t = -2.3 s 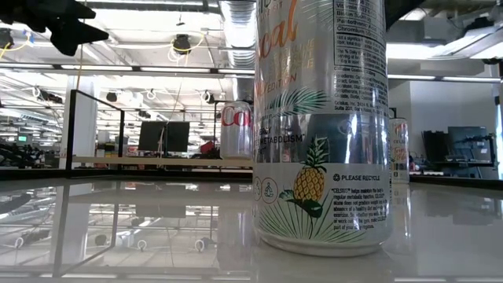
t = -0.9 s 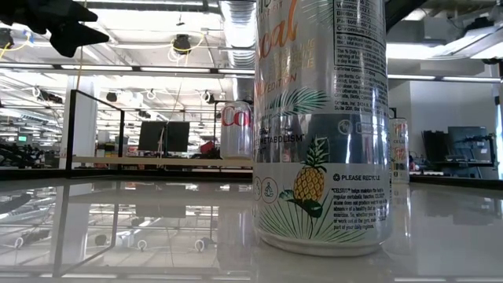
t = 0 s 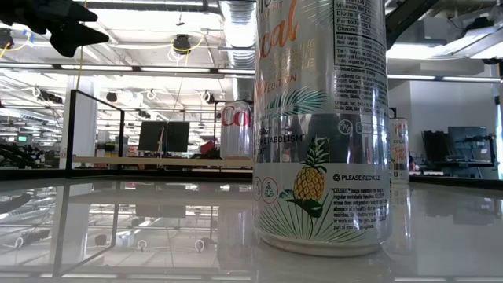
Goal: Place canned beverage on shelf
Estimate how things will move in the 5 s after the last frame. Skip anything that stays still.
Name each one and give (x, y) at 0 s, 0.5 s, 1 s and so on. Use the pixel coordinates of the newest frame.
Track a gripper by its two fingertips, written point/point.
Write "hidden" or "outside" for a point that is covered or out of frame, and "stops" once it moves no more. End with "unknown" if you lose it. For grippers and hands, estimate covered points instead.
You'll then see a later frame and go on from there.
blue and silver Red Bull can: hidden hidden hidden hidden (254, 125) (255, 142) (255, 159) (252, 166) (248, 171) (247, 172) (247, 167)
robot's right gripper: (281, 130)/(296, 134) (288, 128)/(298, 131) (308, 78)/(303, 89) (269, 49)/(253, 64) (262, 53)/(248, 70) (260, 43)/(247, 62) (259, 46)/(246, 68) (251, 56)/(253, 82) (223, 110)/(249, 119) (217, 154)/(244, 154) (208, 183)/(236, 180)

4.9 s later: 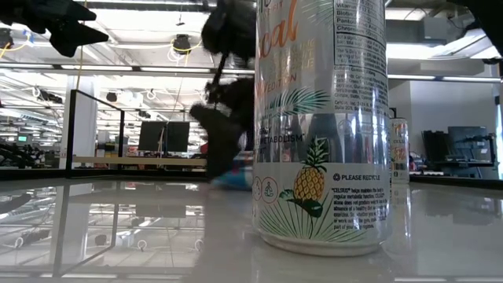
blue and silver Red Bull can: (247, 171) (248, 151) (222, 102) (202, 84) (186, 113) (165, 130) (152, 132) (146, 133) stops
robot's right gripper: (208, 181)/(237, 179) (209, 158)/(229, 158) (158, 12)/(179, 32) (165, 54)/(181, 74) (162, 56)/(180, 78) (159, 62)/(178, 83) (151, 45)/(169, 67) (135, 44)/(151, 59) (136, 57)/(149, 74) (142, 67)/(154, 84) (140, 64)/(152, 81)

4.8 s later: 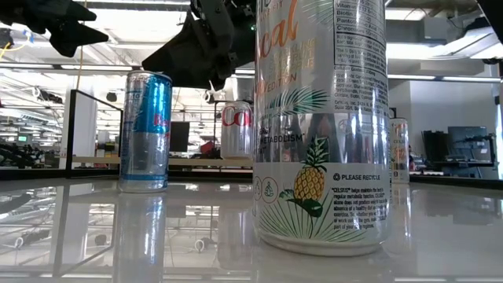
blue and silver Red Bull can: (146, 131) (147, 132) (146, 132) (145, 131) (144, 131) (142, 132) (141, 132) (141, 132) (137, 130) (132, 91) (142, 26)
robot's left gripper: (108, 37)/(97, 20) (108, 37)/(97, 20) (108, 37)/(97, 20) (108, 37)/(97, 20) (117, 20)/outside (145, 62)/(117, 38) (165, 62)/(140, 48) (169, 86)/(141, 75) (161, 96)/(131, 87) (159, 56)/(122, 42) outside
robot's right gripper: (141, 66)/(153, 83) (140, 59)/(149, 78) (141, 62)/(150, 79) (143, 66)/(153, 83) (185, 17)/(188, 40) (315, 10)/(311, 28) (341, 33)/(332, 42) (335, 43)/(328, 51) (332, 41)/(325, 49) (277, 7)/(266, 34) outside/(196, 26)

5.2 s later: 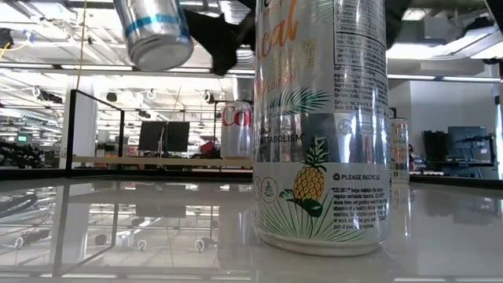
blue and silver Red Bull can: (146, 0) (153, 13) (157, 26) (156, 38) (156, 29) (160, 18) (161, 23) (162, 26) (160, 28) (160, 37) (169, 58)
robot's left gripper: outside outside outside (178, 2)/outside outside outside (174, 0)/outside (177, 10)/outside (174, 8)/outside (173, 5)/outside (178, 30)/(177, 25)
robot's right gripper: outside/(168, 13) outside/(117, 10) outside/(120, 25) (131, 31)/(131, 56) (129, 13)/(141, 31) (137, 7)/(147, 27) (137, 14)/(146, 34) (140, 20)/(150, 38) (140, 20)/(150, 39) (166, 18)/(174, 37) (263, 55)/(267, 68)

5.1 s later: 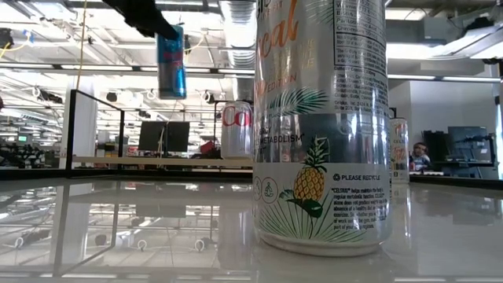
blue and silver Red Bull can: (171, 62) (187, 87) (202, 112) (203, 119) (204, 124) (203, 126) (202, 128) (203, 128) stops
robot's left gripper: (181, 41)/(179, 37) (203, 74)/(198, 73) (214, 96)/(207, 92) (215, 109)/(207, 106) (215, 107)/(209, 104) (215, 108)/(208, 104) (215, 110)/(208, 107) (215, 110)/(208, 107) (215, 115)/(209, 113) (216, 118)/(208, 113) (220, 101)/(213, 94)
robot's right gripper: (267, 53)/(270, 66) (293, 44)/(293, 55) (313, 58)/(310, 65) (330, 50)/(329, 59) (376, 3)/(376, 16) outside outside stops

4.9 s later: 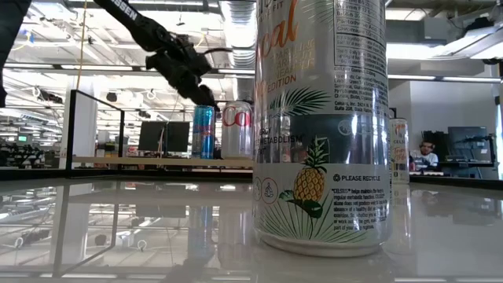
robot's left gripper: (219, 108)/(212, 102) (214, 53)/(208, 37) (208, 19)/outside (190, 21)/outside (158, 9)/outside outside outside outside outside outside (149, 4)/outside
robot's right gripper: outside outside (343, 37)/(343, 52) (353, 29)/(350, 49) outside/(389, 17) outside outside outside outside outside outside

